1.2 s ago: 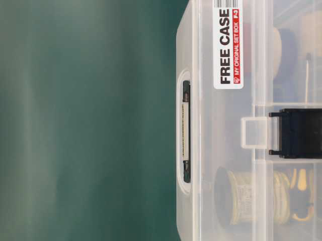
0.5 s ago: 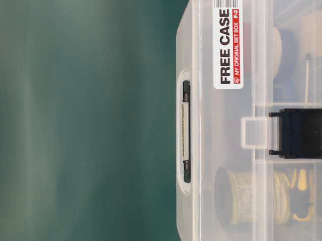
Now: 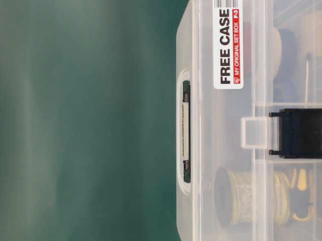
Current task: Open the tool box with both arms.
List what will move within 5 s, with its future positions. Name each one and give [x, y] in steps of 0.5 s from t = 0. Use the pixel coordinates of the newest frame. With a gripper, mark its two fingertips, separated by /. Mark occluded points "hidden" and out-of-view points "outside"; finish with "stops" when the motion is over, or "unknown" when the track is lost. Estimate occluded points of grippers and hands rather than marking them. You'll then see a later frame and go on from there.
clear plastic toolbox lid: [217, 130] [217, 130] [217, 130] [203, 129] [180, 127] [162, 126] [156, 126] [158, 126] [166, 127] [174, 128] [175, 128]
left gripper: outside outside outside outside outside outside outside [138, 227]/[142, 228] [148, 223]/[152, 224] [161, 218]/[165, 219] outside
right gripper: outside outside outside outside outside outside [129, 16]/[136, 15] [137, 26]/[142, 24] [150, 31]/[154, 30] [163, 35]/[167, 33] [159, 3]/[163, 2]

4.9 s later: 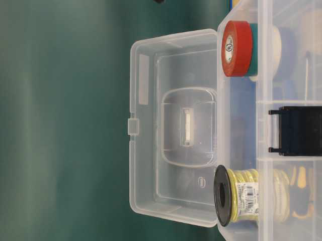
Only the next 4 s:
right gripper: [159, 3]/[163, 2] outside [162, 10]/[166, 8] outside outside outside outside outside outside

